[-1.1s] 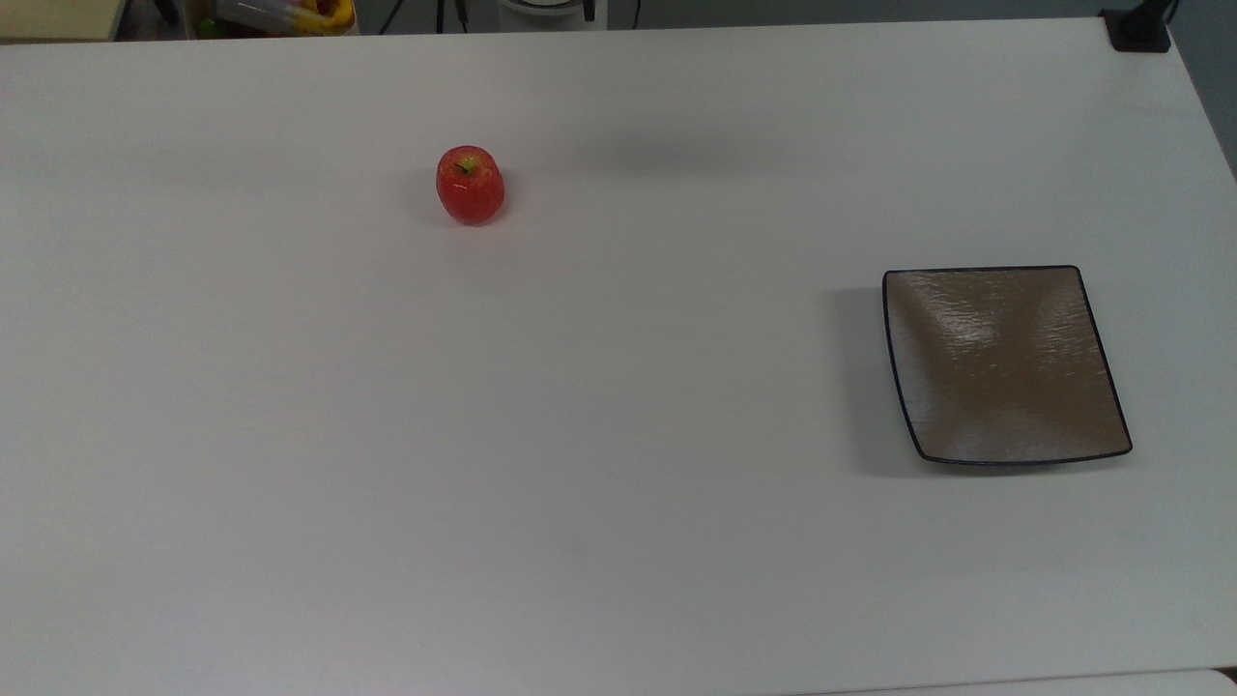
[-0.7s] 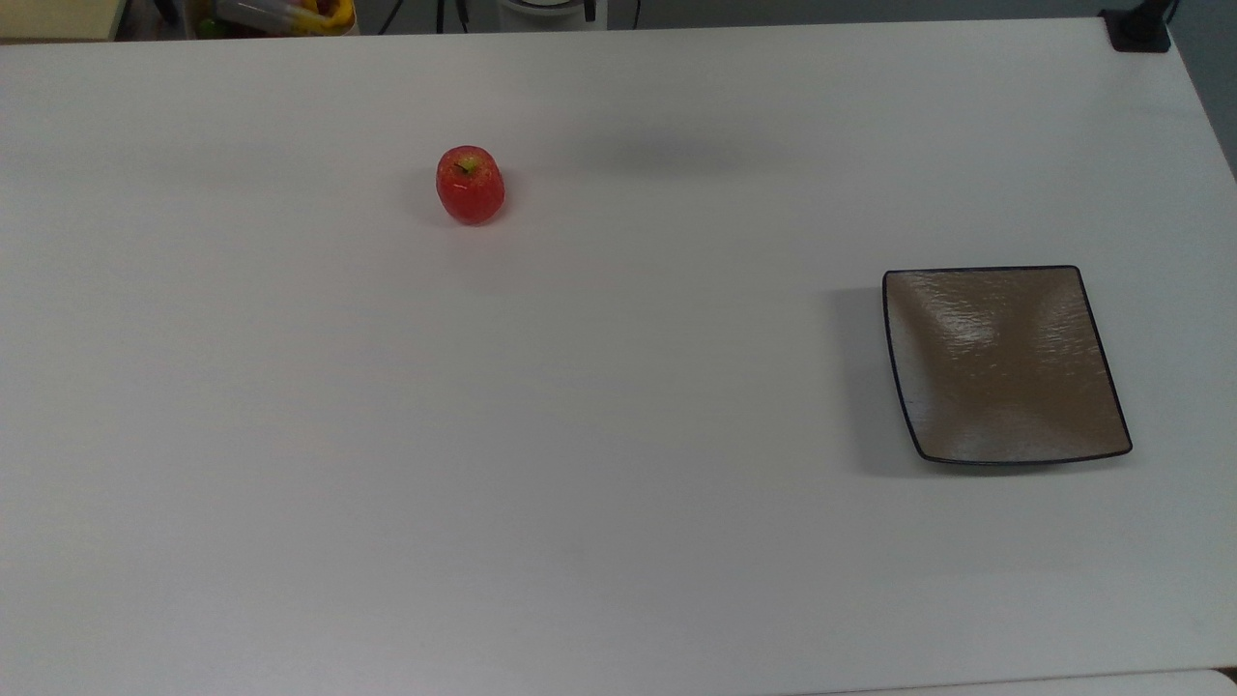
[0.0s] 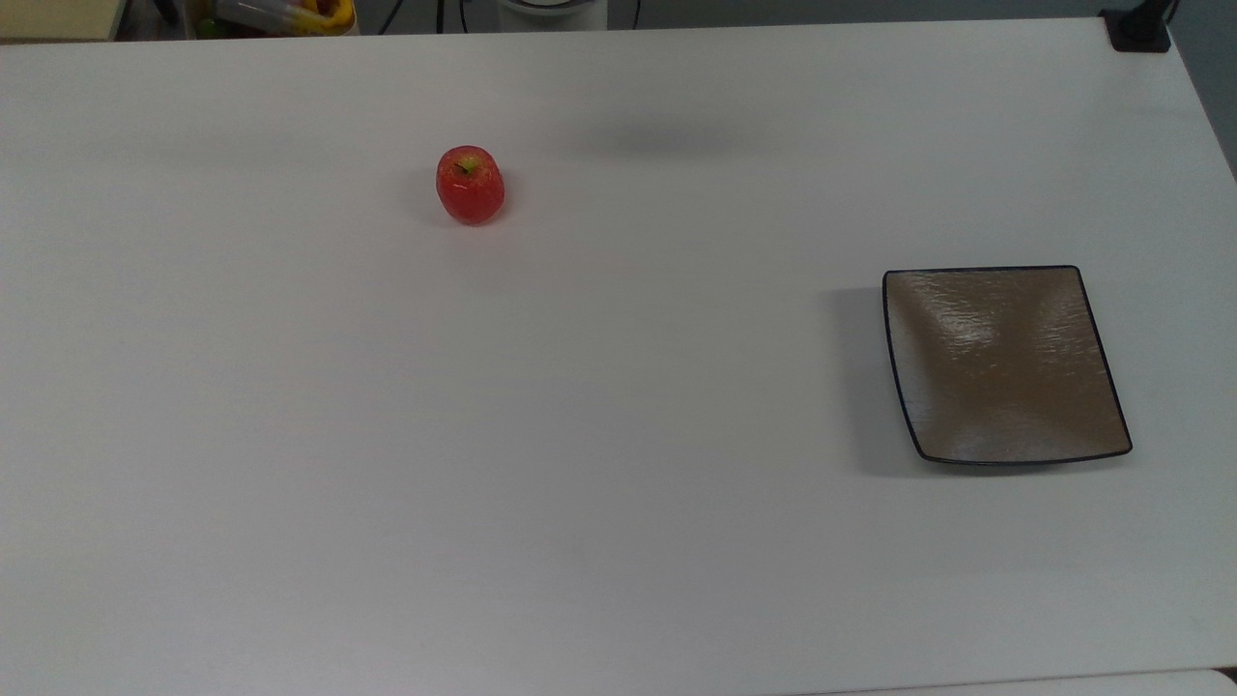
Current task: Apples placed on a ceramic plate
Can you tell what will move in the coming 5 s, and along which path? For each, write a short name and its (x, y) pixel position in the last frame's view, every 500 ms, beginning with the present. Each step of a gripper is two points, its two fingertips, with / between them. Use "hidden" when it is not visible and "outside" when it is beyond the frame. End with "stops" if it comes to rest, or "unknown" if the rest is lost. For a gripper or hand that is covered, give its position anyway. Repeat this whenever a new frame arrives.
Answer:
red apple: (470, 186) (470, 186) (470, 186) (470, 186) (470, 186) (470, 186) (472, 186) (475, 182) (465, 140) (466, 65) (585, 58)
black two-finger gripper: outside outside outside outside (433, 123)/(522, 114) (421, 173)/(507, 160) (432, 190)/(509, 177) (440, 189)/(507, 177) (428, 150)/(503, 136) (423, 78)/(509, 62) (539, 76)/(627, 51)

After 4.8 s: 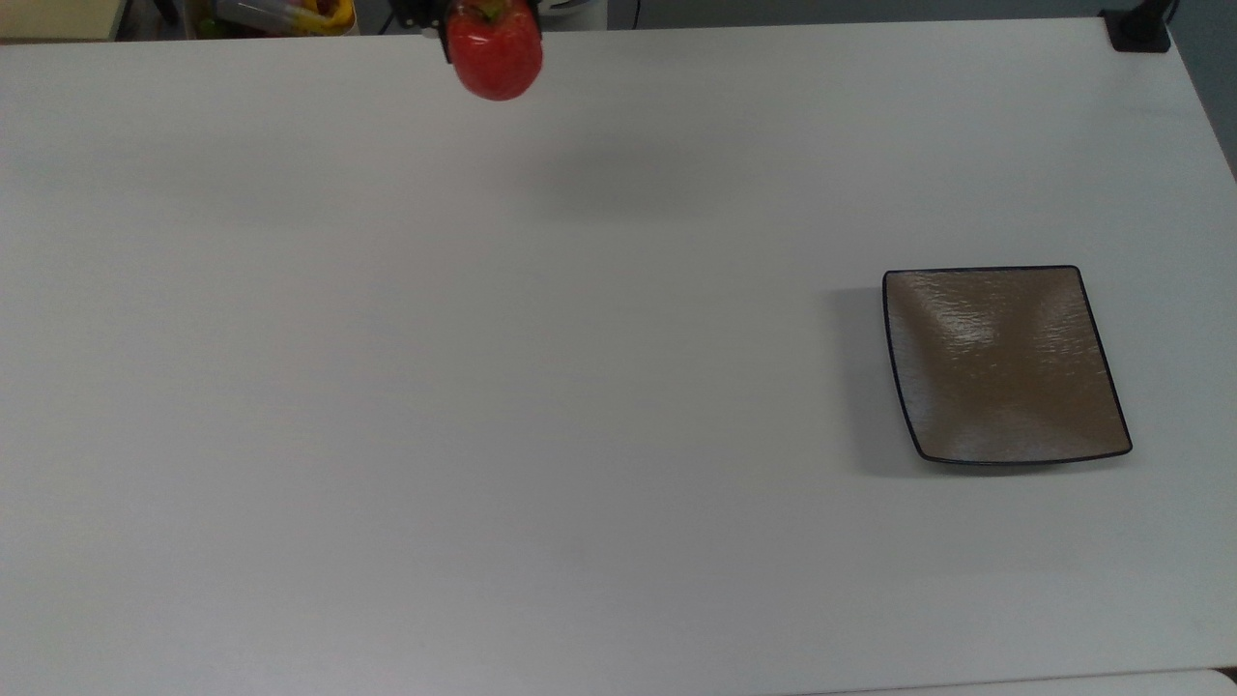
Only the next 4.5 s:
red apple: (495, 46) (710, 74) (902, 187) (971, 278) (991, 331) (988, 351) (997, 359) stops
black two-finger gripper: (450, 62)/(539, 43) (662, 96)/(749, 63) (855, 207)/(937, 168) (927, 297)/(1003, 259) (949, 349)/(1018, 312) (943, 368)/(1015, 327) (956, 364)/(1033, 320) (942, 278)/(1038, 237) (827, 93)/(953, 60) outside

